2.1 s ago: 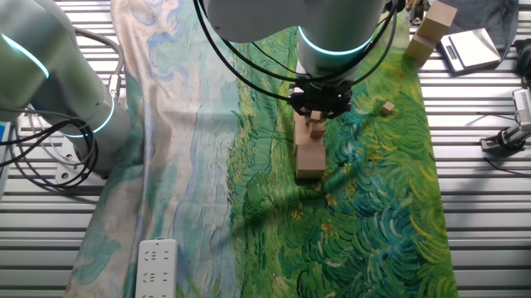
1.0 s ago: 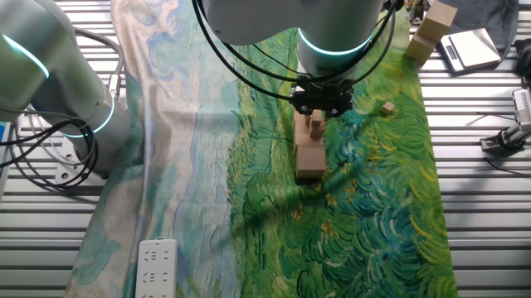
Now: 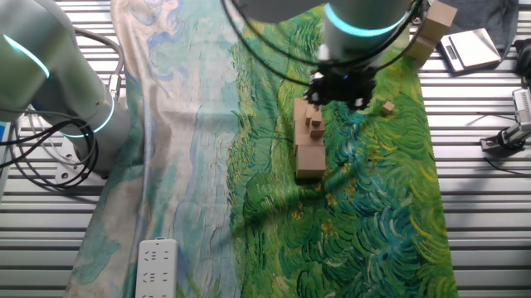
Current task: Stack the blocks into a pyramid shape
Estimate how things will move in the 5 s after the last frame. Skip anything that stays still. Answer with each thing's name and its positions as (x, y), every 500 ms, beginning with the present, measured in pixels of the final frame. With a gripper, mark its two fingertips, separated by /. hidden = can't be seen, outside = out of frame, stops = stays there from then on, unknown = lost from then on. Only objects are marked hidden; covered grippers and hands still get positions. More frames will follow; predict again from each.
small wooden cube: (388, 108) (388, 108) (388, 108) hidden (388, 108) (388, 108) (388, 108) (388, 107) (388, 106) (389, 100) (366, 97)
gripper: (322, 106)/(349, 110) (342, 102)/(357, 105) (365, 114)/(365, 114) (381, 116)/(381, 116) (397, 111)/(398, 111) (390, 103)/(403, 105) (381, 104)/(405, 108) (374, 106)/(398, 112) (379, 108)/(390, 111) (380, 102)/(387, 104) (358, 99)/(366, 101)

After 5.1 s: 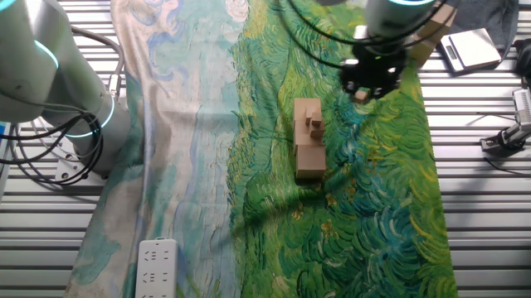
small wooden cube: (361, 96) (328, 105) (324, 107) (319, 109) (316, 110) stops
gripper: (352, 100)/(360, 102) (322, 109)/(330, 111) (316, 112)/(324, 113) (313, 113)/(322, 113) (312, 114)/(320, 114) (312, 114)/(321, 115) (314, 116)/(322, 116) (314, 116)/(322, 116) (309, 116)/(327, 116) (309, 109)/(337, 110) (342, 99)/(371, 101)

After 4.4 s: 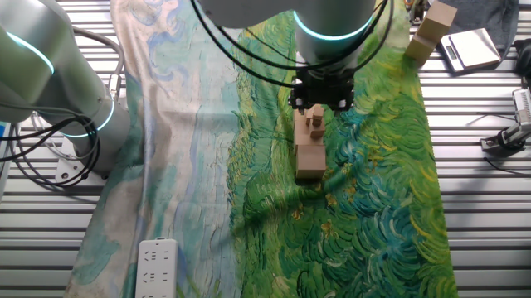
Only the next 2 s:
gripper: (307, 110)/(335, 111) (333, 99)/(362, 101) (375, 112)/(397, 113) (397, 133)/(398, 133) (399, 139)/(399, 139)

